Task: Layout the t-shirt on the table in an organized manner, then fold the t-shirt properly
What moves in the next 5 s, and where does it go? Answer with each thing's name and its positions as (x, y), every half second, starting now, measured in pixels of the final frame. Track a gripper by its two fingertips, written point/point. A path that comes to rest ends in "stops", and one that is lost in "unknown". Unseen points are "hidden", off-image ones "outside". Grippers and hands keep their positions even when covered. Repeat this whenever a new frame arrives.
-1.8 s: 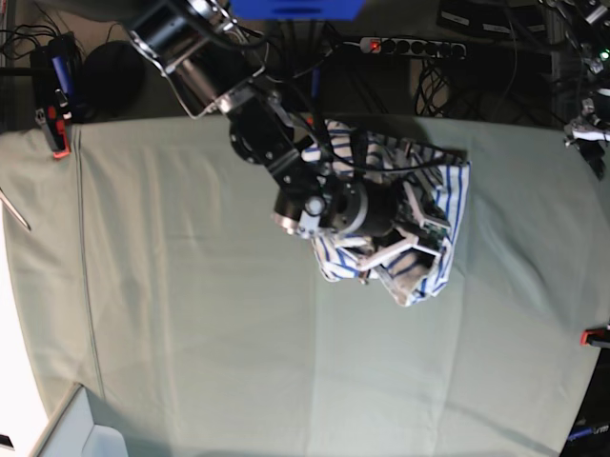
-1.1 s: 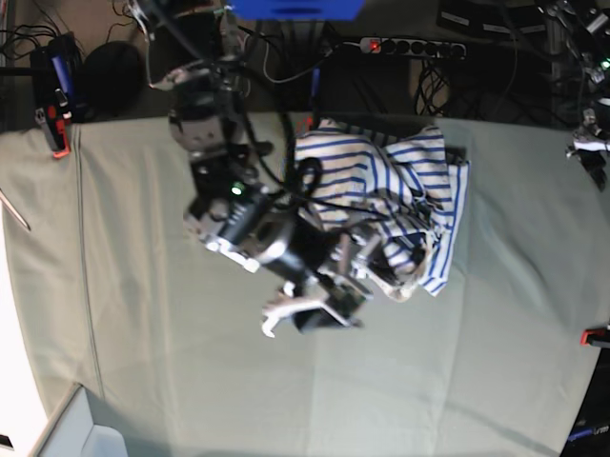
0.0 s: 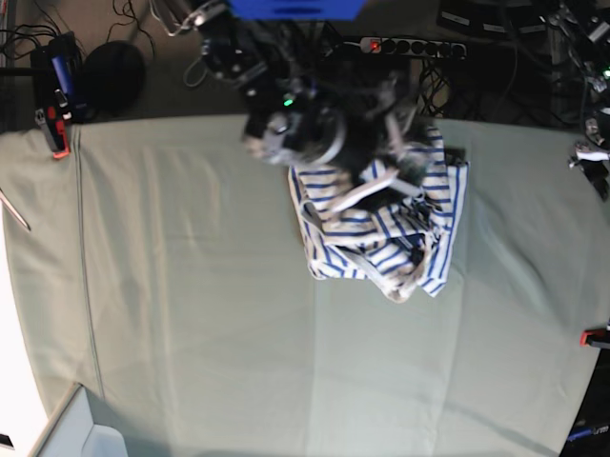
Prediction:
robot's left gripper: outside/(606, 193) outside/(608, 203) outside/(608, 202) outside/(604, 196) outside/(604, 211) outside/(606, 211) outside/(605, 206) outside/(605, 205) (601, 207)/(564, 226) (467, 229)/(425, 240) (448, 230)/(425, 237)
robot's right gripper: (428, 146)/(412, 185) (341, 212)/(313, 240) (401, 178)/(379, 213) (443, 139)/(427, 181) (360, 190)/(332, 222) (411, 128)/(392, 161) (421, 151)/(417, 161) (471, 109)/(467, 125) (450, 158)/(433, 191) (357, 217)/(331, 241) (337, 209)/(311, 234)

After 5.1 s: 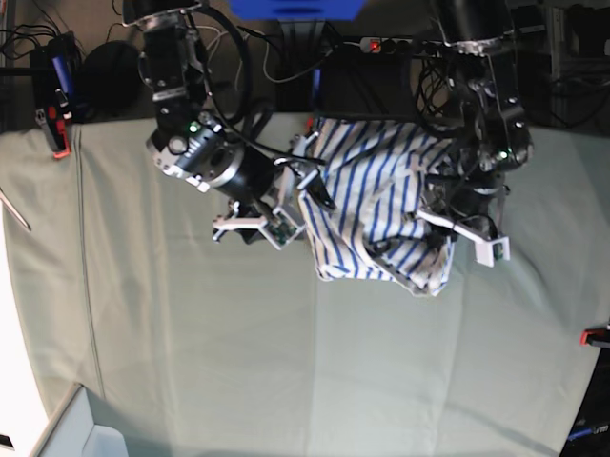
blue-striped white t-shirt: (382, 202) (414, 217) (411, 208) (413, 206) (412, 206) (401, 209) (383, 223) (331, 243) (315, 257) (315, 262) (315, 264)
robot's left gripper: (441, 239)/(431, 241) (481, 264)/(477, 265) (471, 236)/(450, 246) (519, 237)/(483, 255) (517, 223)/(483, 242) (452, 224)/(414, 236) (411, 246)/(402, 247) (321, 276)/(316, 267) (309, 309)/(293, 273) (327, 404)/(294, 360) (551, 216)/(507, 204)
robot's right gripper: (332, 206)/(306, 231) (321, 208)/(294, 231) (326, 203)/(299, 227) (380, 205)/(374, 212) (344, 205)/(339, 210) (315, 225)/(310, 230) (268, 226)/(262, 231) (261, 228)/(255, 233) (235, 222)/(228, 226) (196, 235)/(189, 238) (129, 163)/(122, 164)

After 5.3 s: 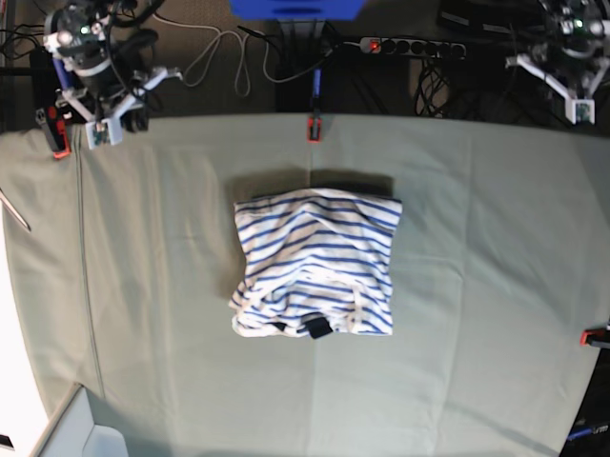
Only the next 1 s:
robot's left gripper: (558, 95)/(544, 95) (473, 50)/(473, 51) (436, 34)/(436, 34)
robot's right gripper: (145, 127)/(138, 128) (204, 41)/(199, 42) (205, 13)/(200, 12)

